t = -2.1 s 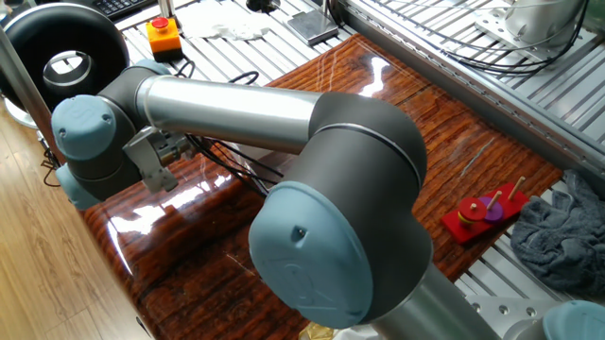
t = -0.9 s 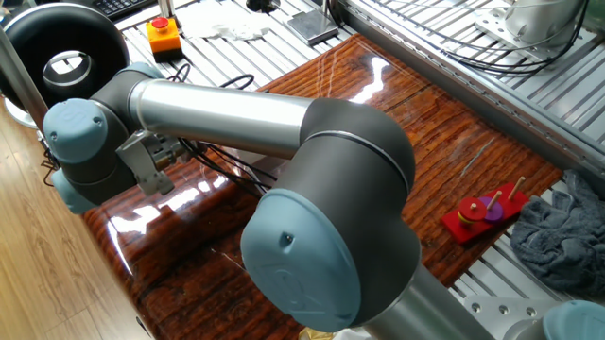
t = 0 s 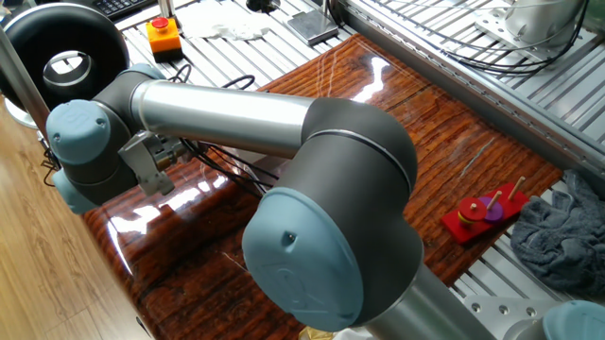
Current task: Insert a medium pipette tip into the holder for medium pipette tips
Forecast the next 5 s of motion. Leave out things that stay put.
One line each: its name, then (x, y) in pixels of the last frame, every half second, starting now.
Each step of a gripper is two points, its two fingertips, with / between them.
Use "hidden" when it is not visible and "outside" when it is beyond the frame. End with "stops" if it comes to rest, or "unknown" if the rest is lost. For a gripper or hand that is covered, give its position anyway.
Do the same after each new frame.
gripper: (272, 91)/(272, 91) (276, 92)/(275, 91) (279, 92)/(278, 92) (279, 93)/(277, 91) (281, 101)/(271, 92) (281, 98)/(267, 87) (280, 92)/(266, 82) (283, 82)/(268, 71) (284, 77)/(271, 68) (280, 80)/(270, 72) (276, 87)/(269, 78)

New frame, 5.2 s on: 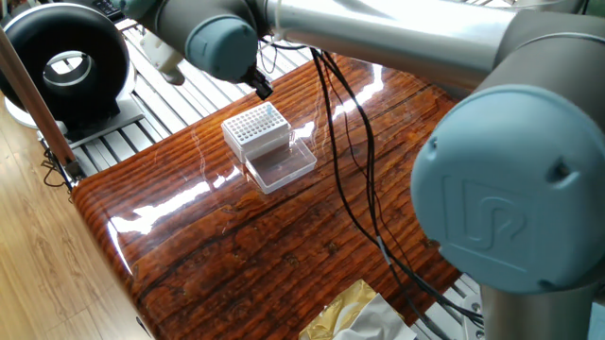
gripper: (272, 92)/(266, 84) (266, 103)/(261, 96) (258, 118)/(255, 111) (244, 127)/(242, 121) (236, 130)/(236, 127) (230, 137)/(230, 137) (219, 137)/(219, 137) (200, 141)/(200, 140) (190, 148)/(190, 148) (198, 153)/(198, 153) (206, 155)/(206, 155)

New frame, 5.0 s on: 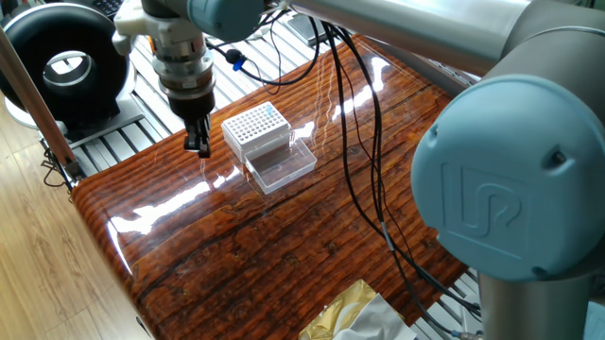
gripper: (205, 155)/(205, 155) (211, 157)/(211, 157) (214, 158)/(214, 157) (216, 156)/(216, 156) (213, 157)/(214, 157) (210, 161)/(210, 161) (204, 163)/(204, 163) (195, 165)/(195, 165) (188, 168)/(188, 168) (180, 171)/(181, 171) (178, 171)/(178, 171)

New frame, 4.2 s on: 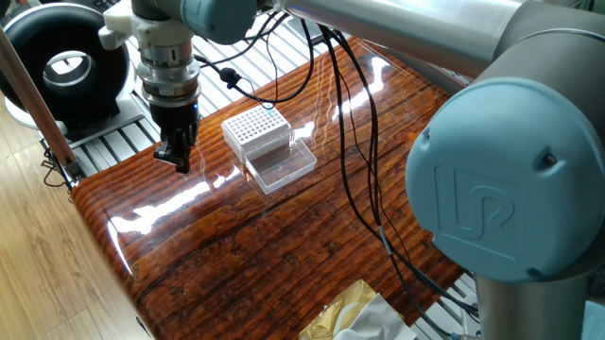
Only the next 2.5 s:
gripper: (184, 170)/(184, 170) (179, 171)/(179, 171) (177, 172)/(177, 172) (172, 175)/(173, 175) (177, 174)/(177, 174) (179, 174)/(180, 174)

